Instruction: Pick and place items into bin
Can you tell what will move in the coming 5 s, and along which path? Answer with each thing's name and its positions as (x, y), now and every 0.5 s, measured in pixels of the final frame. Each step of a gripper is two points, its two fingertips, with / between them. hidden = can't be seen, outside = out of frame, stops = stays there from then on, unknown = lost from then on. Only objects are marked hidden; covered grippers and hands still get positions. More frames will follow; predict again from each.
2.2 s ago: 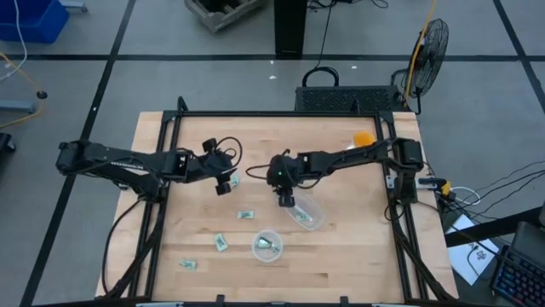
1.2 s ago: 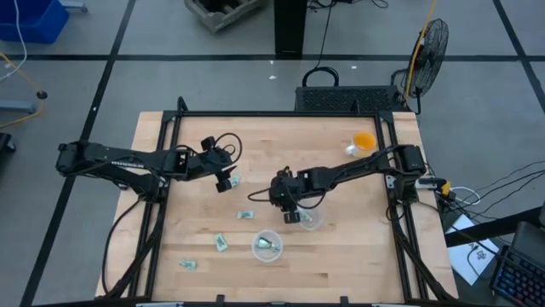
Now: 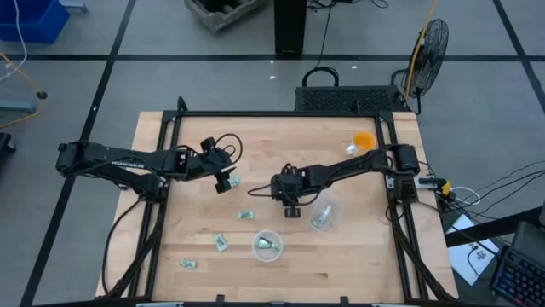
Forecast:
small green packet: hidden (279, 198) (283, 192) (321, 195) (331, 203) (329, 208) stops
robot's left gripper: (231, 156)/(235, 167) (232, 157)/(235, 168) (231, 157)/(235, 168) (231, 157)/(236, 168) (232, 156)/(236, 167) (232, 162)/(237, 172) (224, 179)/(227, 188) (230, 180)/(233, 190) (231, 181)/(233, 189) (231, 181)/(232, 185) (232, 179)/(232, 182)
robot's right gripper: (282, 199)/(282, 192) (282, 200)/(282, 194) (283, 194)/(283, 194) (326, 196)/(326, 196) (335, 202)/(335, 200) (316, 201)/(316, 195) (298, 175)/(299, 169) stops

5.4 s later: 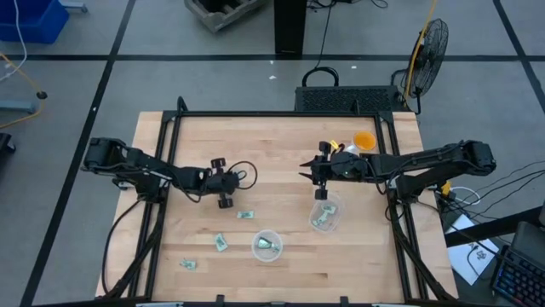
small green packet: (235, 180) (243, 207) (251, 233) (258, 244) (264, 244) stops
robot's left gripper: (235, 180)/(235, 181) (264, 204)/(264, 204) (253, 245)/(253, 245) (253, 246)/(253, 247) (257, 245)/(257, 246) (259, 236)/(259, 241) (240, 221)/(240, 228) (228, 201)/(228, 208) stops
robot's right gripper: (299, 172)/(300, 166) (301, 173)/(302, 164) (301, 173)/(302, 165) (300, 172)/(301, 163) (299, 172)/(301, 163) (299, 173)/(300, 164) (282, 203)/(279, 194) (255, 217)/(253, 209) (253, 220)/(251, 212) (250, 221)/(248, 213) (250, 214)/(249, 206)

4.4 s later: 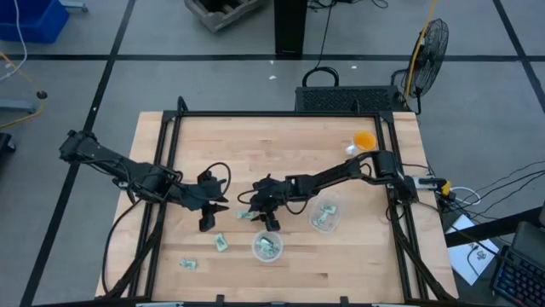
small green packet: (245, 215) (245, 211) (246, 211) (269, 204) (293, 198) (310, 197) (320, 204) (330, 211) stops
robot's left gripper: (228, 201)/(229, 208) (228, 201)/(229, 208) (228, 201)/(229, 208) (228, 201)/(229, 208) (228, 201)/(229, 208) (229, 197)/(230, 204) (231, 192)/(233, 199) (231, 190)/(233, 196) (230, 195)/(230, 202) (227, 218)/(226, 224) (222, 229)/(221, 236)
robot's right gripper: (251, 220)/(249, 213) (250, 215)/(249, 208) (252, 213)/(250, 206) (252, 209)/(252, 208) (273, 199)/(273, 199) (328, 195)/(328, 195) (334, 206)/(334, 204) (329, 204)/(329, 198) (308, 193)/(306, 185) (305, 182)/(304, 174) (305, 182)/(304, 174)

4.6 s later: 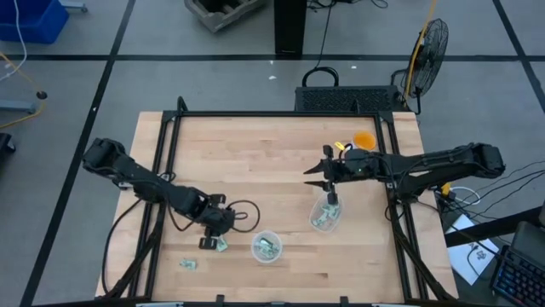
small green packet: (221, 242) (221, 243) (221, 244) hidden hidden (243, 243) (253, 242) (260, 246) (265, 251) stops
robot's left gripper: (224, 224)/(223, 231) (219, 232)/(218, 238) (220, 234)/(219, 241) (225, 233)/(224, 239) (229, 231)/(229, 231) (244, 236)/(244, 237) (255, 232)/(254, 233) (265, 239)/(263, 243) (265, 237)/(263, 241) (221, 238)/(221, 240) (198, 256)/(201, 263)

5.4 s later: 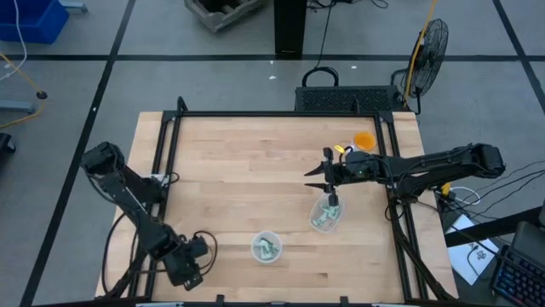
small green packet: hidden hidden hidden hidden hidden hidden hidden (273, 185) (281, 178) (282, 175) (282, 174)
robot's left gripper: (195, 267)/(198, 275) (191, 258)/(190, 267) (193, 263)/(192, 272) (193, 260)/(190, 269) (192, 259)/(191, 262) (214, 239)/(214, 240) (245, 193)/(245, 193) (272, 185)/(272, 186) (282, 177)/(282, 177) (282, 174)/(282, 175) (281, 172)/(281, 173)
robot's right gripper: (305, 183)/(304, 175) (305, 183)/(304, 175) (305, 183)/(304, 175) (305, 183)/(304, 175) (305, 183)/(304, 175) (303, 184)/(302, 176) (293, 197)/(291, 189) (282, 189)/(281, 181) (281, 185)/(281, 177) (281, 177)/(281, 170) (281, 175)/(281, 172)

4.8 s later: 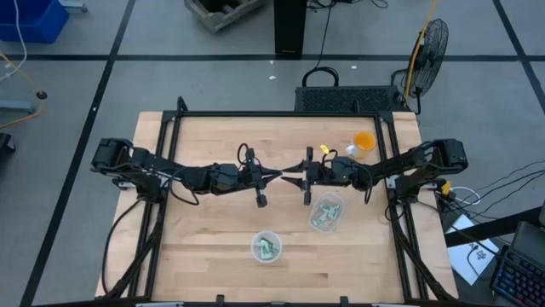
small green packet: (282, 174) (282, 174) (281, 174) (294, 179) (309, 188) (322, 206) (327, 215) stops
robot's left gripper: (281, 172)/(282, 173) (281, 172)/(281, 173) (281, 172)/(281, 173) (280, 168)/(282, 175) (277, 161)/(280, 169) (276, 157)/(279, 164) (275, 155)/(279, 162) (275, 154)/(278, 162) (269, 147)/(273, 154) (213, 149)/(216, 157) (210, 165)/(211, 172)
robot's right gripper: (281, 176)/(281, 171) (281, 174)/(281, 174) (281, 174)/(281, 174) (283, 174)/(283, 174) (315, 188)/(315, 188) (331, 211)/(331, 211) (329, 216)/(329, 216) (329, 216)/(328, 215) (326, 210)/(325, 205) (355, 185)/(353, 180) (346, 188)/(345, 183)

